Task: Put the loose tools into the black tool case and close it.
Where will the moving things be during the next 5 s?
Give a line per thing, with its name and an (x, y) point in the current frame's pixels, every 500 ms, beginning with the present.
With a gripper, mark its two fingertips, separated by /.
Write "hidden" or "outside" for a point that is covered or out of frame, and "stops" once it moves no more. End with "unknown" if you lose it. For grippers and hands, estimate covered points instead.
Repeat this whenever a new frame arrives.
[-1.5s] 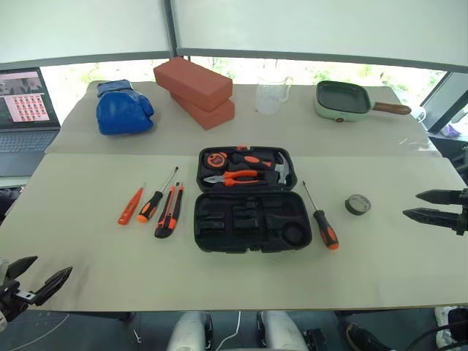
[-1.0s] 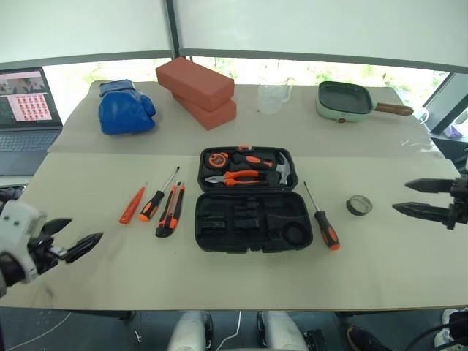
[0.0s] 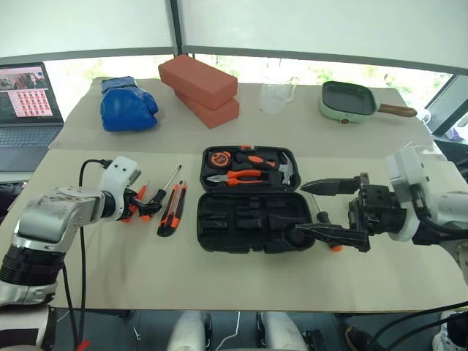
small black and orange screwdriver: (159, 197) (195, 191) (231, 184) (248, 195) (245, 200) (243, 203) (242, 201) stops
orange voltage tester pen: (135, 203) (137, 201) (140, 200) (141, 199) (143, 198) hidden hidden hidden hidden hidden (143, 198)
left gripper: (146, 200)/(162, 207) (180, 192)/(189, 200) (214, 183)/(217, 194) (232, 195)/(231, 203) (233, 197)/(230, 205) (245, 193)/(244, 204) (241, 203)/(238, 207) (242, 203)/(239, 207) (246, 197)/(244, 201) (243, 185)/(242, 199) (239, 168)/(240, 196)
right gripper: (300, 188)/(295, 227) (304, 190)/(297, 226) (308, 192)/(298, 226) (314, 191)/(301, 223) (317, 188)/(302, 221) (316, 192)/(300, 223) (316, 192)/(300, 223) (317, 195)/(300, 225) (317, 195)/(301, 225) (347, 221)/(324, 243) (384, 253)/(354, 265)

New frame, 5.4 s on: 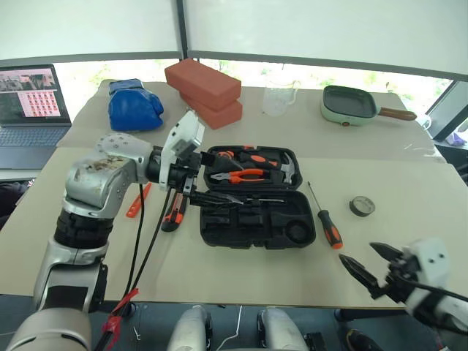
large black and orange screwdriver: (327, 221) (330, 222) (339, 211) (310, 210) (280, 209) (266, 208) stops
left gripper: (242, 168)/(244, 203) (238, 173)/(240, 208) (216, 187)/(217, 221) (209, 189)/(213, 222) (202, 190)/(209, 223) (199, 190)/(208, 223) (200, 189)/(209, 222) (201, 187)/(211, 220) (204, 186)/(213, 218) (205, 183)/(213, 216) (206, 181)/(213, 213)
right gripper: (369, 243)/(339, 254) (339, 230)/(319, 238) (355, 223)/(339, 227) (325, 214)/(317, 221) (295, 206)/(294, 216) (279, 202)/(281, 214) (271, 202)/(271, 213) (263, 202)/(262, 211) (260, 203)/(258, 211) (258, 205)/(257, 211) (256, 208)/(256, 212)

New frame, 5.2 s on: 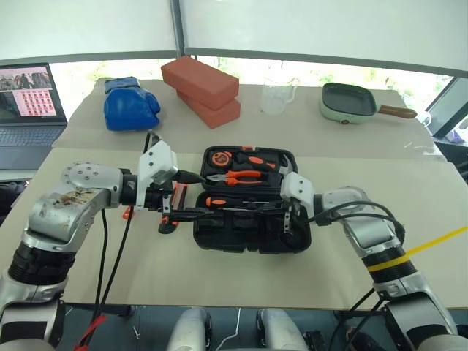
orange voltage tester pen: (135, 202) (133, 202) (137, 200) (140, 199) (138, 198) (142, 190) (163, 189) (206, 204) (237, 216) (233, 216) (232, 216)
left gripper: (206, 180)/(214, 212) (176, 191)/(190, 218) (113, 206)/(138, 223) (105, 200)/(129, 212) (132, 189)/(143, 197) (145, 180)/(152, 185) (167, 179)/(173, 185) (209, 196)/(211, 203) (241, 210)/(239, 218) (235, 207)/(231, 222) (231, 205)/(228, 216)
right gripper: (255, 208)/(255, 212) (258, 197)/(258, 209) (269, 183)/(270, 214) (267, 189)/(270, 232) (264, 191)/(262, 237) (270, 190)/(264, 234) (279, 190)/(270, 230) (287, 191)/(273, 229) (294, 192)/(277, 227) stops

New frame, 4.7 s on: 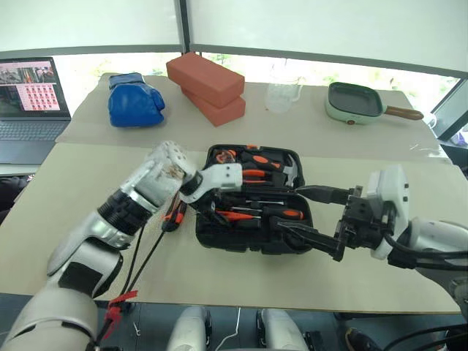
orange and black utility knife: (177, 205) (179, 204) (179, 204) (178, 205) (174, 207) (180, 204) (177, 205) (176, 202) (206, 216) (244, 234) (241, 235)
left gripper: (234, 204)/(230, 224) (230, 206)/(227, 211) (233, 210)/(231, 214) (233, 212)/(230, 216) (169, 204)/(181, 215) (131, 199)/(155, 213) (169, 204)/(186, 211) (177, 202)/(187, 207) (202, 214)/(206, 223) (233, 230)/(233, 245) (233, 231)/(233, 246)
right gripper: (295, 190)/(277, 223) (296, 195)/(280, 227) (298, 194)/(282, 226) (298, 194)/(282, 225) (285, 192)/(274, 225) (271, 193)/(265, 228) (271, 198)/(262, 234) (276, 197)/(264, 232) (284, 201)/(271, 236) (293, 208)/(278, 242) (298, 209)/(282, 243)

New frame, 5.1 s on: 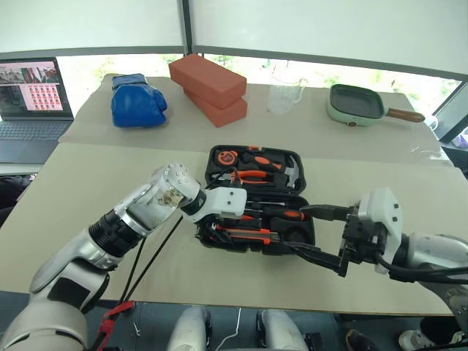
roll of black tape: (366, 210) hidden hidden hidden hidden hidden (366, 209) (365, 208) (363, 207) (362, 206) (347, 205)
left gripper: (233, 230)/(233, 245) (242, 217)/(229, 247) (239, 225)/(231, 243) (237, 232)/(233, 239) (238, 223)/(235, 227) (242, 227)/(240, 231) (245, 225)/(242, 229) (228, 201)/(232, 224) (220, 187)/(227, 223) (223, 186)/(228, 223) (226, 186)/(231, 223)
right gripper: (299, 209)/(283, 243) (295, 210)/(279, 243) (295, 209)/(279, 242) (294, 209)/(279, 241) (293, 208)/(278, 241) (294, 208)/(278, 241) (297, 212)/(282, 244) (376, 237)/(353, 258) (398, 223)/(374, 239) (365, 204)/(349, 217) (342, 205)/(333, 210)

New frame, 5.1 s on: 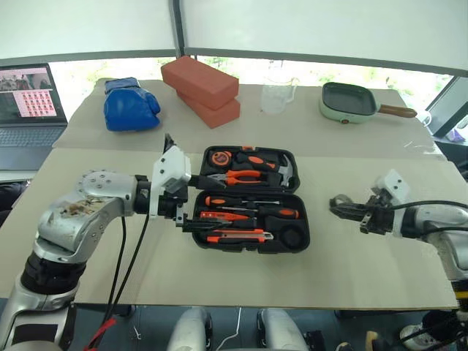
black tool case: (251, 201) (253, 201) (254, 201) (254, 201) (255, 201) (254, 206) (245, 226) (242, 234) (243, 232) (243, 231) (246, 213)
small black and orange screwdriver: (235, 202) (238, 202) (239, 202) (239, 202) (241, 202) (238, 207) (230, 225) (227, 232) (227, 232) (227, 231) (230, 220)
large black and orange screwdriver: (263, 211) (266, 211) (267, 212) (267, 212) (268, 212) (267, 217) (260, 238) (257, 245) (257, 245) (257, 244) (260, 232)
orange voltage tester pen: (224, 216) (227, 216) (228, 216) (228, 216) (230, 216) (227, 222) (216, 243) (212, 251) (213, 250) (214, 250) (218, 238)
orange and black utility knife: (235, 236) (238, 236) (239, 236) (239, 236) (240, 235) (238, 241) (228, 265) (225, 274) (225, 273) (226, 272) (229, 260)
roll of black tape: (341, 204) (298, 232) (300, 234) (295, 237) (297, 238) (298, 243) (292, 267) (289, 276) (289, 275) (290, 274) (291, 261)
left gripper: (227, 186)/(232, 224) (227, 190)/(231, 228) (227, 190)/(231, 228) (221, 186)/(227, 222) (192, 201)/(192, 204) (198, 217)/(197, 221) (181, 244)/(180, 248) (170, 244)/(171, 250) (184, 222)/(184, 227) (198, 200)/(197, 204) (199, 183)/(198, 187)
right gripper: (337, 205)/(330, 209) (294, 234)/(284, 243) (295, 237)/(287, 245) (298, 205)/(291, 241) (320, 210)/(319, 213) (310, 219)/(309, 224) (316, 245)/(315, 249) (321, 247)/(321, 251) (308, 227)/(307, 231) (294, 207)/(294, 211) (297, 188)/(296, 192)

